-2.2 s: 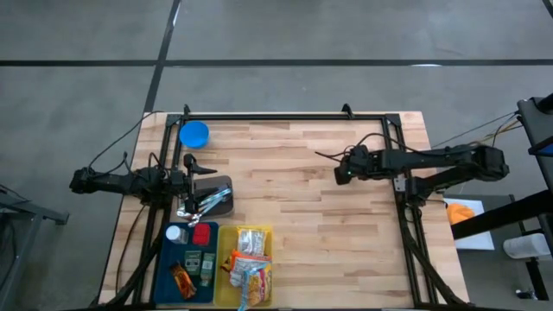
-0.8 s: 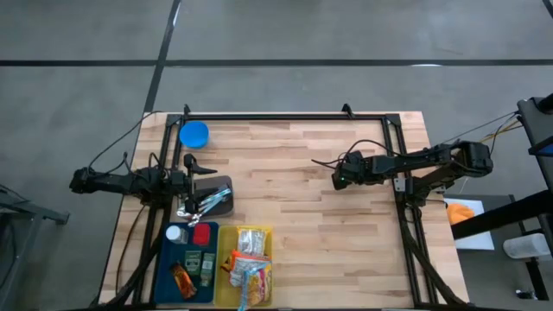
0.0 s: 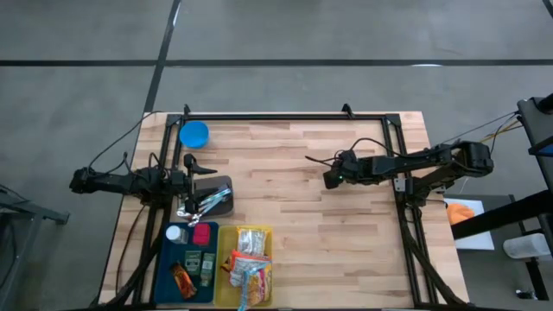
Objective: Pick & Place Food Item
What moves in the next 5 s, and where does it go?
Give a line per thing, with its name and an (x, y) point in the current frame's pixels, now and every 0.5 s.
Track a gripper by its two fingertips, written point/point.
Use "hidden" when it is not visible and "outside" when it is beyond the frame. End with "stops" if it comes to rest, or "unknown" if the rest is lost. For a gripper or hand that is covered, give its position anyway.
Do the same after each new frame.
robot's right gripper: (334, 173)/(343, 170) (315, 169)/(323, 165) (286, 178)/(294, 172) (259, 197)/(265, 189) (251, 205)/(257, 196) (254, 209)/(260, 200) (257, 211)/(263, 203) (256, 211)/(262, 203) (254, 214)/(262, 200) (251, 210)/(261, 194) (251, 209)/(261, 191)

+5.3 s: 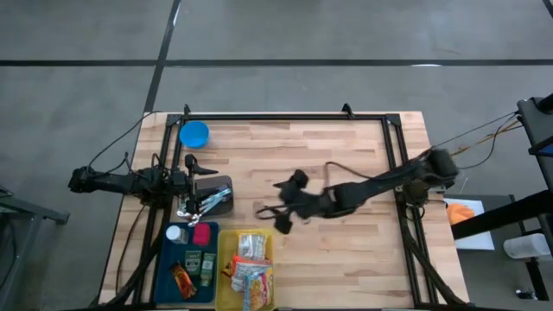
robot's left gripper: (218, 173)/(219, 190) (218, 173)/(219, 190) (218, 173)/(219, 190) (218, 173)/(219, 190) (218, 173)/(219, 190) (218, 173)/(219, 190) (218, 173)/(218, 188) (223, 172)/(225, 187) (248, 177)/(253, 192) (257, 187)/(263, 202) (257, 193)/(263, 207)
robot's right gripper: (264, 206)/(273, 186) (309, 195)/(315, 177) (333, 189)/(337, 171) (338, 190)/(341, 172) stops

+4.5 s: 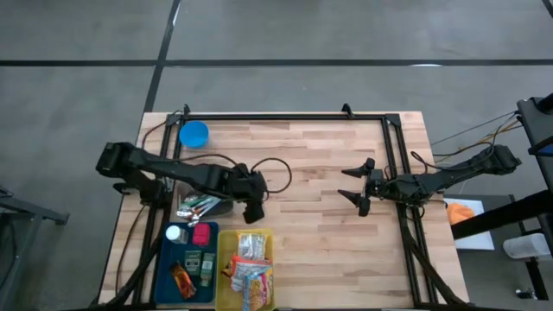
robot's left gripper: (257, 187)/(263, 202) (257, 193)/(263, 207) (258, 197)/(263, 211) (257, 197)/(263, 211) (258, 199)/(262, 207) (259, 199)/(262, 207) (257, 194)/(261, 202) (231, 190)/(238, 197) (208, 213)/(217, 218) (190, 248)/(201, 251) (176, 282)/(187, 283)

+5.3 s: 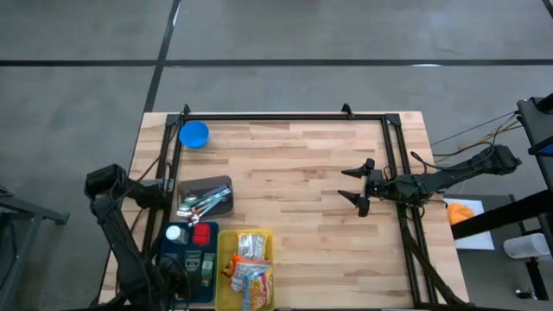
robot's left gripper: (172, 291)/(184, 291) (174, 286)/(185, 287) (174, 287)/(190, 288) (173, 287)/(192, 289) (176, 276)/(195, 278) (197, 238)/(214, 246) (226, 194)/(238, 211) (263, 185)/(270, 206) (285, 181)/(281, 200) (269, 169)/(269, 170) (234, 167)/(234, 167)

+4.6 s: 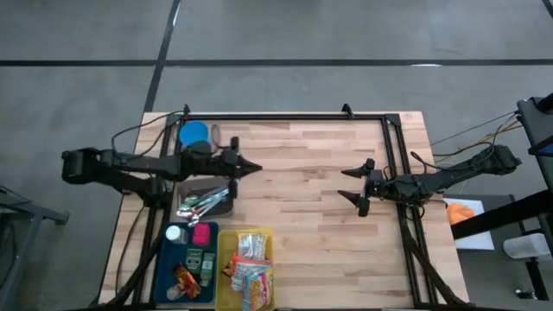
robot's left gripper: (263, 168)/(263, 168) (231, 166)/(231, 166) (224, 163)/(224, 163) (218, 168)/(218, 168) stops
robot's right gripper: (338, 190)/(341, 172) (338, 190)/(341, 172) (338, 190)/(341, 172) (338, 190)/(341, 172) (337, 191)/(341, 173) (337, 191)/(341, 173) (337, 191)/(341, 173) (337, 191)/(341, 173) (337, 195)/(340, 176) (346, 206)/(343, 186) (363, 200)/(355, 180)

